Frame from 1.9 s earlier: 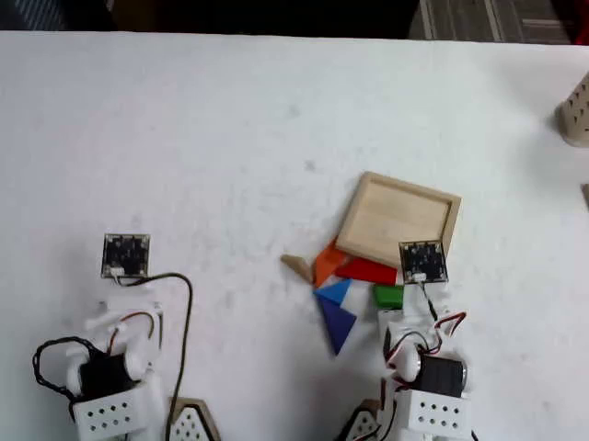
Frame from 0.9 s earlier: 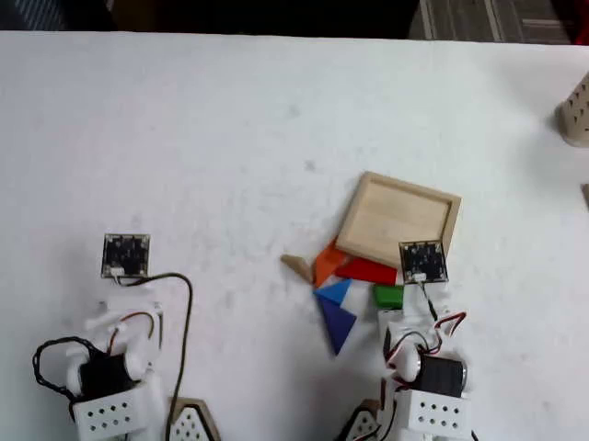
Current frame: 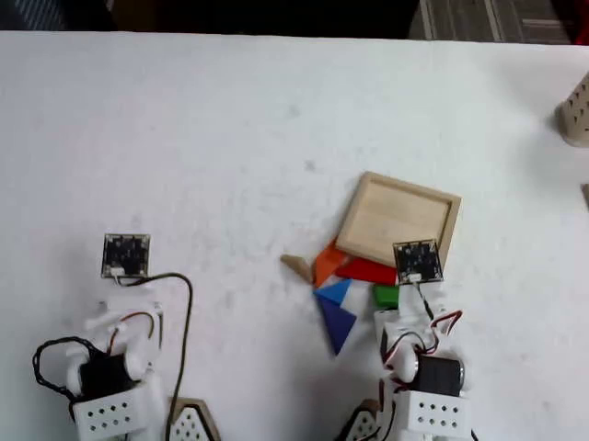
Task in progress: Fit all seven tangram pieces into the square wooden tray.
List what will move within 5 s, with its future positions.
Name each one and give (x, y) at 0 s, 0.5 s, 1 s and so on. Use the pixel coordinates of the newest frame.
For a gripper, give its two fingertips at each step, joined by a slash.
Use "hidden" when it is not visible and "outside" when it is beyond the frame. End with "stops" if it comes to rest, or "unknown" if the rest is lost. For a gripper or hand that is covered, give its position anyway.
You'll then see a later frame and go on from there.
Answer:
square wooden tray: (401, 224) (401, 224) (401, 224) (401, 224) (401, 224) (403, 220) (345, 221) (293, 209) (241, 196) (219, 193) (218, 195)
small brown triangle: (298, 267) (298, 267) (298, 267) (298, 267) (298, 267) (298, 267) (298, 267) (292, 270) (285, 273) stops
left gripper: (134, 308)/(145, 308) (146, 263)/(158, 264) (158, 218)/(171, 220) (221, 191)/(236, 199) (354, 206)/(374, 223) (353, 209)/(374, 227) (285, 198)/(301, 202) (234, 203)/(248, 207) (183, 209)/(195, 213) (162, 222)/(176, 226) (163, 240)/(179, 243)
right gripper: (394, 320)/(407, 318) (410, 317)/(423, 317) (426, 314)/(439, 316) (443, 313)/(455, 317) (475, 319)/(486, 325) (469, 315)/(481, 322) (469, 315)/(481, 322) (466, 314)/(478, 320) (463, 313)/(475, 318) (452, 307)/(465, 311) (436, 298)/(449, 299)

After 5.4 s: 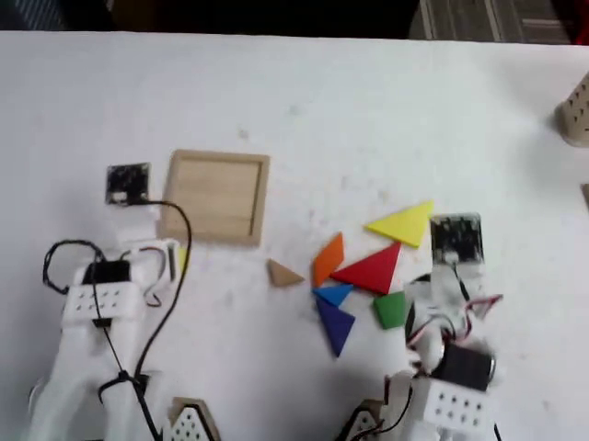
left gripper: (163, 255)/(182, 257) (159, 253)/(178, 255) (156, 252)/(174, 253) (153, 250)/(170, 250) (151, 247)/(168, 247) (150, 245)/(168, 245) (149, 247)/(167, 247) (147, 249)/(165, 248) stops
right gripper: (422, 290)/(437, 290) (385, 285)/(403, 280) (347, 279)/(368, 271) (325, 290)/(349, 276) (326, 324)/(352, 306) (329, 345)/(355, 322) (326, 338)/(351, 319) (325, 333)/(348, 313) stops

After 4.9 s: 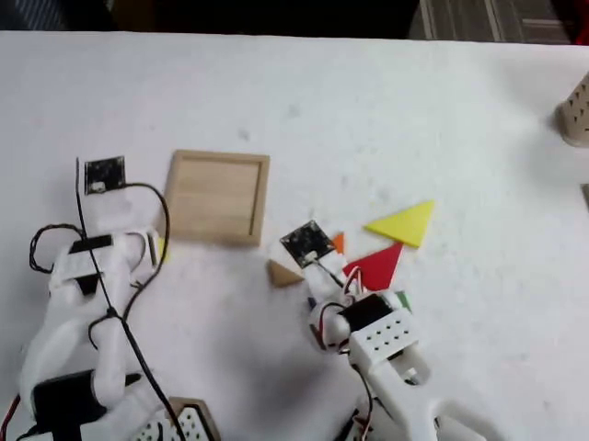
dark blue triangle: (331, 319) hidden (340, 315) (343, 320) (346, 322) (345, 314) (341, 302) (294, 251) (293, 249) (291, 249) hidden
right gripper: (324, 330)/(347, 311) (326, 329)/(350, 311) (330, 327)/(357, 310) (331, 329)/(359, 312) (333, 330)/(359, 313) (334, 322)/(357, 306) (331, 310)/(352, 294) (302, 260)/(318, 245) (283, 245)/(303, 231) (279, 255)/(300, 236) (275, 273)/(297, 251)

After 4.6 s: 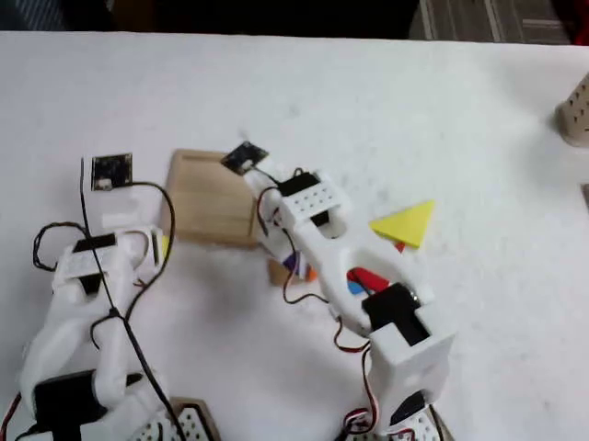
small brown triangle: (283, 274) (278, 283) stops
right gripper: (278, 257)/(300, 238) (274, 277)/(296, 255) (277, 275)/(301, 254) (282, 268)/(307, 248) (284, 266)/(310, 246) (293, 263)/(316, 246) (290, 266)/(315, 248) (286, 269)/(313, 250) (284, 271)/(313, 252) (288, 266)/(314, 248) (290, 262)/(316, 244)

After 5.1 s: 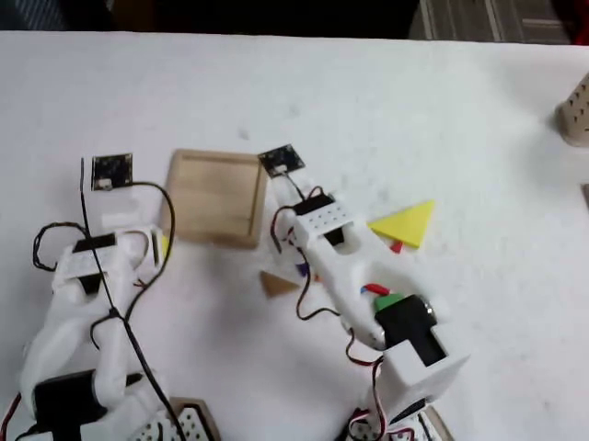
dark blue triangle: (302, 250) (307, 243) (307, 242) hidden hidden hidden hidden (312, 234) (312, 234) hidden hidden
right gripper: (290, 262)/(316, 244) (296, 253)/(321, 236) (294, 252)/(321, 235) (293, 254)/(319, 234) (291, 257)/(318, 233) (291, 257)/(314, 231) (292, 255)/(315, 229) (293, 247)/(317, 221) (292, 245)/(318, 219) (295, 250)/(320, 225) (302, 251)/(325, 225)

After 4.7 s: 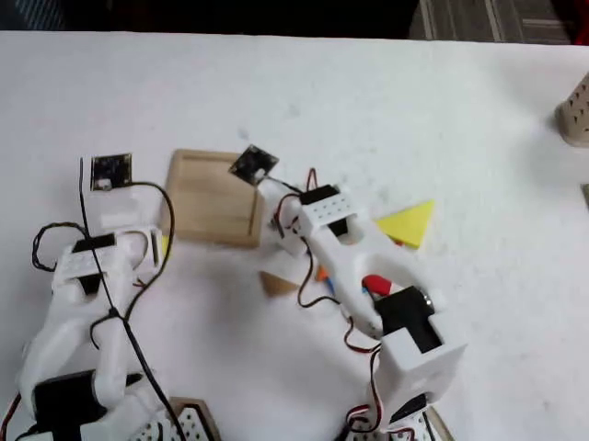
dark blue triangle: hidden hidden (318, 221) hidden hidden hidden hidden hidden hidden (297, 199) (296, 200)
right gripper: (296, 253)/(321, 227) (305, 249)/(328, 224) (311, 246)/(334, 223) (308, 246)/(331, 224) (305, 245)/(328, 225) (304, 243)/(327, 222) (303, 241)/(327, 220) (302, 237)/(325, 216) (301, 228)/(322, 208) (300, 219)/(319, 201) (291, 221)/(310, 197)

